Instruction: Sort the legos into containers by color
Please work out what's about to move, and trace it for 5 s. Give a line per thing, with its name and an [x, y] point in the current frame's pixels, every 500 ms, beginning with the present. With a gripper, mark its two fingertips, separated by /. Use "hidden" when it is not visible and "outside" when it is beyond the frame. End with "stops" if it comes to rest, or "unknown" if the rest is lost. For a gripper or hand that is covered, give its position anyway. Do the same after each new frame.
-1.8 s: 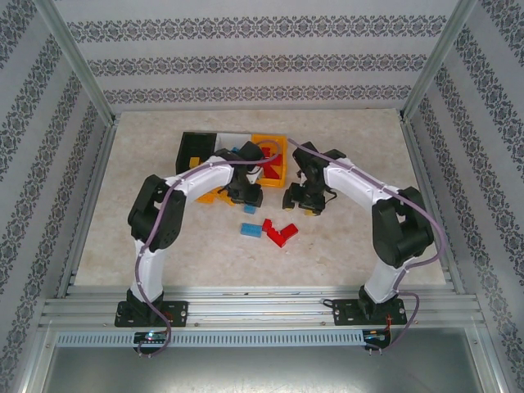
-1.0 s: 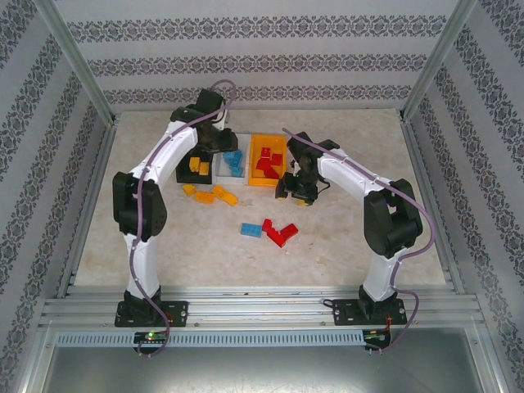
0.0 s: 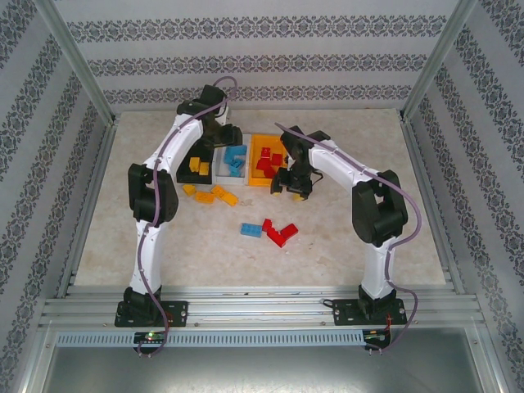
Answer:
long red lego brick: [289, 232] [289, 232] [290, 232] [292, 232] [296, 232] [299, 233] [286, 191] [276, 156] stops
long red lego brick: [276, 237] [264, 243] [252, 249] stops
robot's left gripper: [221, 146]/[236, 144] [217, 153]/[233, 151] [210, 165]/[227, 162] [206, 171]/[223, 169] [204, 174]/[222, 172] [204, 174]/[222, 171] [203, 170]/[221, 168] [195, 187]/[215, 185] [198, 195]/[218, 193] [201, 201]/[220, 194] [195, 208]/[217, 201]
robot's right gripper: [276, 195]/[293, 199] [263, 230]/[280, 225] [267, 240]/[280, 234] [276, 240]/[293, 231] [294, 233]/[314, 227] [291, 234]/[305, 231] [286, 187]/[299, 188] [269, 151]/[287, 155] [275, 190]/[295, 191] [267, 223]/[286, 219] [262, 222]/[281, 224]

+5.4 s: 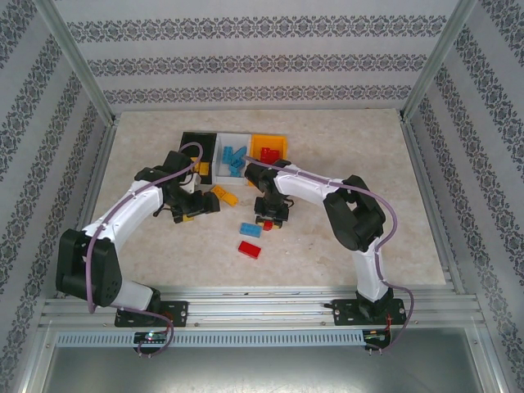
small red lego brick: [268, 224] [290, 201] [284, 160] [273, 158] [265, 156] [264, 154] [264, 156] hidden hidden [265, 153] [265, 153]
robot's left gripper: [194, 217]/[216, 211] [198, 212]/[219, 202] [199, 217]/[218, 203] [203, 215]/[223, 201] [196, 212]/[219, 201] [191, 210]/[215, 199] [187, 209]/[212, 197] [182, 216]/[208, 204] [178, 222]/[203, 208] stops
robot's right gripper: [264, 224]/[273, 226] [286, 201]/[293, 204] [281, 161]/[288, 164] [268, 149]/[275, 153] [260, 151]/[267, 156] [255, 150]/[267, 157] [251, 154]/[267, 163] [244, 198]/[268, 202] [242, 223]/[268, 221] [242, 235]/[266, 230] [247, 233]/[264, 228]

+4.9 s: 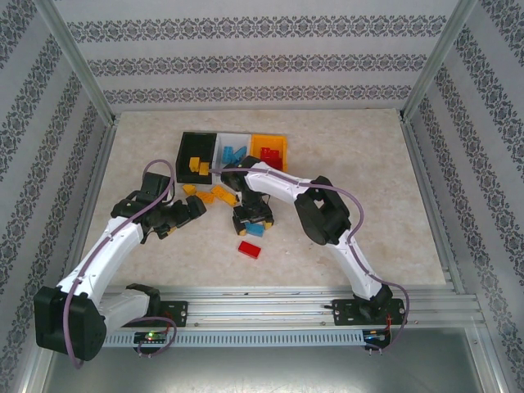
long blue lego brick: [255, 229] [267, 218] [252, 165] [242, 152] [234, 148] stops
long red lego brick: [250, 250] [250, 250] [250, 250] [250, 250] [250, 250] [250, 250] [250, 250] [250, 250] [251, 250] [254, 241] [266, 199]
robot's left gripper: [176, 226]/[201, 211] [178, 223]/[202, 209] [179, 215]/[204, 202] [174, 214]/[200, 203] [174, 214]/[200, 203] [173, 214]/[200, 203] [160, 215]/[185, 199] [170, 223]/[192, 205] [171, 225]/[193, 206] [172, 229]/[192, 210] [174, 225]/[194, 205]
robot's right gripper: [246, 234]/[264, 229] [260, 224]/[277, 222] [243, 164]/[260, 167] [236, 145]/[249, 153] [229, 138]/[246, 150] [230, 143]/[248, 155] [229, 166]/[249, 167] [245, 250]/[261, 237] [247, 260]/[258, 245] [253, 250]/[259, 243] [253, 177]/[262, 172]

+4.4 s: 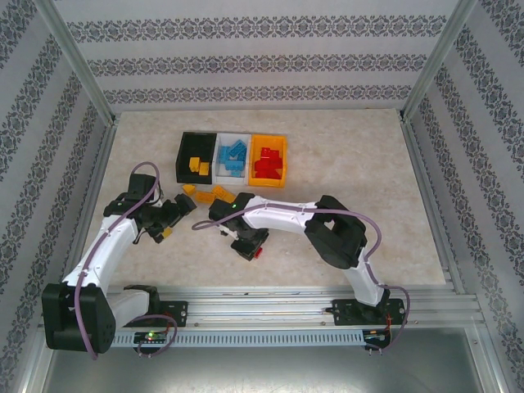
long red lego brick: [251, 250] [263, 207] [275, 165] [271, 152] [264, 155] stops
robot's left gripper: [172, 230]/[192, 210] [173, 227]/[194, 207] [176, 220]/[196, 200] [174, 221]/[194, 202] [175, 222]/[195, 202] [172, 221]/[192, 203] [173, 202]/[191, 190] [176, 201]/[194, 191] [178, 195]/[195, 185] [181, 191]/[192, 185] [179, 188]/[189, 183]
robot's right gripper: [252, 254]/[258, 246] [252, 196]/[260, 190] [269, 141]/[277, 145] [268, 147]/[274, 154] [262, 142]/[273, 155] [261, 144]/[274, 156] [265, 160]/[280, 169] [270, 165]/[285, 174] [266, 171]/[282, 179] stops

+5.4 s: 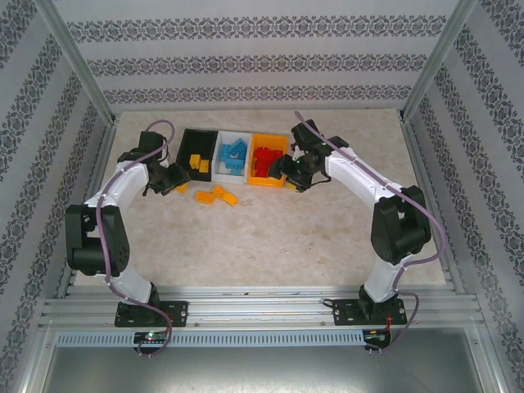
small yellow lego brick: [181, 187] [187, 154] [199, 142] [200, 144] [200, 147] [201, 147] hidden [201, 147] stops
robot's left gripper: [175, 187]/[185, 182] [181, 154]/[190, 149] [193, 143]/[201, 137] [194, 153]/[209, 141] [177, 150]/[199, 134] [180, 191]/[207, 183] [190, 203]/[217, 207] [192, 199]/[216, 205] [196, 199]/[214, 203] [194, 201]/[210, 205] [198, 205]/[214, 199]
robot's right gripper: [272, 178]/[287, 186] [287, 183]/[302, 192] [297, 191]/[313, 201] [300, 198]/[316, 208] [295, 188]/[311, 198] [271, 192]/[289, 199] [275, 197]/[293, 205] [283, 195]/[301, 204] stops

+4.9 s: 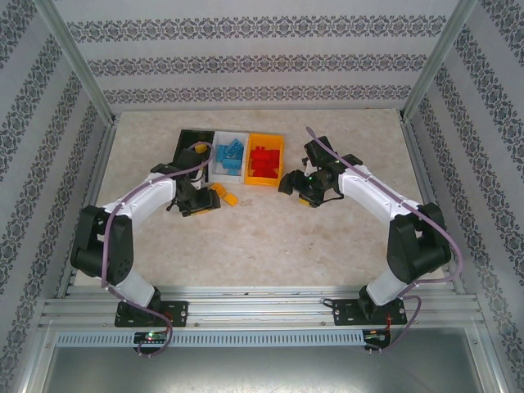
rectangular yellow lego brick: [201, 208] [195, 155] [194, 140] [194, 142] [194, 147] [194, 153] stops
robot's left gripper: [198, 211]/[215, 207] [190, 152]/[203, 142] [189, 144]/[202, 135] [188, 144]/[202, 135] [182, 147]/[199, 136] [174, 175]/[193, 164] [166, 209]/[185, 196] [161, 214]/[181, 201] [160, 218]/[180, 205] stops
robot's right gripper: [282, 192]/[299, 201] [282, 197]/[299, 206] [287, 198]/[304, 207] [288, 200]/[305, 209] [286, 201]/[303, 211] [258, 197]/[277, 200] [226, 197]/[244, 192] [229, 202]/[244, 194] [227, 208]/[241, 199] [228, 204]/[240, 196] [229, 203]/[236, 198]

